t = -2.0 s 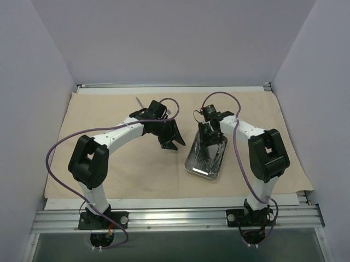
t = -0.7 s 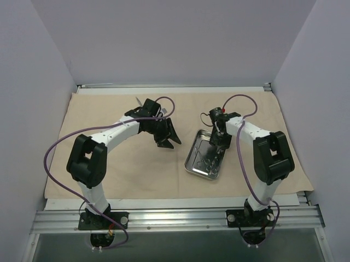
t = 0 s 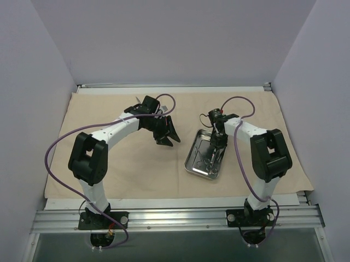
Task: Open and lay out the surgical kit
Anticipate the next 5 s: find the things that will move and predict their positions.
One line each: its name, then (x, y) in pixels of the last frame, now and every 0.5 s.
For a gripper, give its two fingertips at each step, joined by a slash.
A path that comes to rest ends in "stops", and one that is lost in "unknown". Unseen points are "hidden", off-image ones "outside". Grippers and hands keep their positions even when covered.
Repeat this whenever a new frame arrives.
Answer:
robot's left gripper: (173, 145)/(180, 141) (173, 148)/(179, 144) (173, 148)/(180, 144) (173, 147)/(180, 143) (174, 148)/(180, 144) (175, 148)/(181, 144) (189, 146)/(196, 144) (190, 152)/(198, 150) (189, 149)/(197, 148) (186, 149)/(194, 147) (186, 148)/(193, 146)
robot's right gripper: (214, 148)/(217, 149) (216, 143)/(219, 143) (203, 147)/(214, 145) (196, 147)/(202, 145) (197, 146)/(200, 145) (200, 145)/(202, 145) (203, 145)/(205, 145) (205, 145)/(206, 145) (203, 150)/(208, 150) (206, 158)/(210, 158) (206, 159)/(210, 159)

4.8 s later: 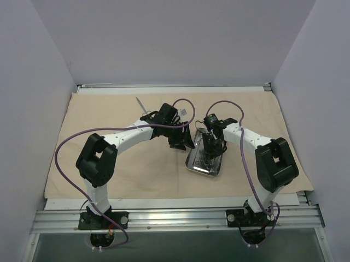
ring-handled steel forceps: (205, 159) (205, 159) (205, 159) (204, 156) (204, 145) (203, 139) (201, 137) (198, 134) (159, 115) (139, 110) (136, 111)
robot's left gripper: (186, 149)/(194, 147) (185, 148)/(193, 146) (185, 147)/(193, 145) (186, 147)/(193, 145) (189, 147)/(196, 144) (193, 145)/(199, 142) (196, 146)/(201, 144) (197, 141)/(197, 141) (162, 124)/(162, 124) (141, 115)/(141, 115) (139, 118)/(139, 118)
robot's right gripper: (206, 158)/(210, 158) (206, 160)/(210, 160) (208, 163)/(210, 163) (207, 160)/(209, 160) (213, 153)/(214, 153) (209, 145)/(210, 146) (208, 143)/(209, 144) (203, 140)/(208, 141) (201, 121)/(213, 123) (202, 123)/(214, 126) (204, 124)/(216, 126)

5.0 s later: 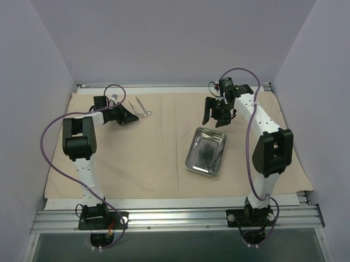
steel surgical scissors: (214, 160) (214, 160) (214, 160) (214, 160) (214, 160) (214, 160) (214, 160) hidden hidden hidden (206, 156)
steel tweezers: (218, 155) (218, 155) (218, 155) (218, 155) hidden hidden hidden hidden hidden (203, 145) (203, 146)
robot's left gripper: (138, 118)/(138, 118) (136, 119)/(136, 119) (134, 123)/(135, 120) (131, 124)/(134, 119) (121, 129)/(127, 123) (133, 137)/(139, 132) (133, 137)/(139, 133) (133, 137)/(139, 133) (134, 138)/(140, 134) (141, 137)/(147, 134) (145, 136)/(150, 133)
robot's right gripper: (204, 124)/(216, 126) (203, 126)/(215, 128) (202, 126)/(214, 129) (202, 128)/(214, 131) (207, 151)/(219, 153) (199, 160)/(209, 163) (200, 165)/(210, 169) (203, 164)/(214, 168) (206, 168)/(211, 170) (200, 161)/(201, 161) (201, 149)/(209, 152)

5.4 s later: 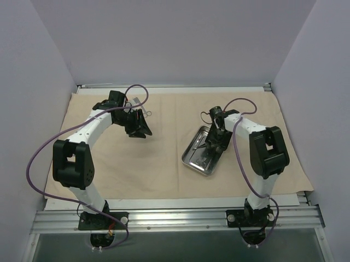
steel surgical scissors: (208, 156) (207, 157) (207, 158) (206, 156) (205, 152) (204, 145) (203, 139) (202, 135) (202, 134) (170, 119) (136, 113)
robot's left gripper: (146, 136)/(152, 134) (147, 138)/(152, 135) (148, 136)/(153, 133) (158, 134)/(163, 131) (166, 133)/(172, 130) (176, 133)/(182, 132) (186, 134)/(191, 134) (194, 140)/(199, 140) (201, 141)/(201, 141) (178, 131)/(178, 131) (134, 117)/(134, 117)
robot's right gripper: (209, 148)/(218, 151) (210, 149)/(213, 150) (209, 147)/(211, 148) (207, 145)/(209, 145) (208, 138)/(210, 139) (207, 129)/(209, 129) (205, 122)/(208, 123) (204, 120)/(206, 120) (204, 119)/(206, 120) (205, 111)/(220, 117) (208, 115)/(223, 121)

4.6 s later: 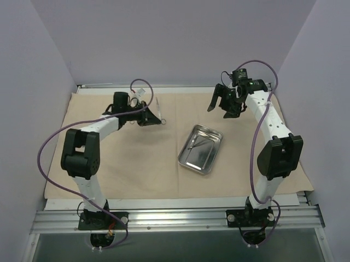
steel surgical scissors: (160, 114) (128, 112) (124, 115) (122, 118) (121, 119) (121, 120) (121, 121) (121, 121) (121, 121) (121, 121) hidden
steel tweezers: (199, 144) (199, 144) (199, 144) (199, 144) (199, 144) (199, 144) (199, 144) (199, 144) (199, 144) (196, 141) (182, 131)
robot's left gripper: (161, 121)/(161, 121) (132, 118)/(132, 118) (126, 122)/(126, 122) (125, 123)/(125, 123) (122, 126)/(124, 123) (117, 129)/(124, 119) (110, 129)/(123, 120) (119, 129)/(134, 123) (132, 126)/(145, 122) (162, 126)/(170, 123) (175, 130)/(181, 130)
robot's right gripper: (208, 110)/(223, 117) (208, 115)/(223, 121) (209, 117)/(224, 124) (209, 117)/(224, 124) (208, 118)/(223, 125) (207, 120)/(222, 127) (198, 134)/(210, 140) (199, 137)/(208, 144) (201, 142)/(202, 143) (195, 130)/(196, 130) (181, 126)/(181, 126)

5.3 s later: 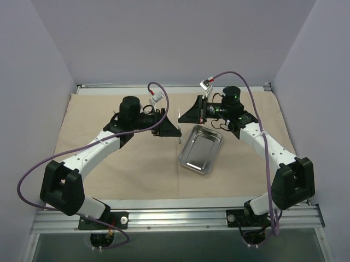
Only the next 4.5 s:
steel tweezers: (179, 126) (170, 121) (115, 127) (108, 124) (109, 124) (110, 125) (110, 125) (110, 125) hidden hidden
robot's left gripper: (178, 133)/(182, 133) (179, 129)/(179, 129) (118, 130)/(118, 130) (110, 128)/(110, 128) (111, 129)/(111, 129) (110, 129)/(115, 126) (107, 132)/(116, 127) (117, 130)/(127, 126) (118, 133)/(127, 129) (119, 134)/(128, 130)
robot's right gripper: (178, 120)/(179, 120) (175, 116)/(180, 118) (191, 120)/(208, 125) (196, 124)/(213, 129) (199, 126)/(216, 131) (198, 127)/(215, 132) (198, 132)/(213, 136) (196, 135)/(203, 137) stops

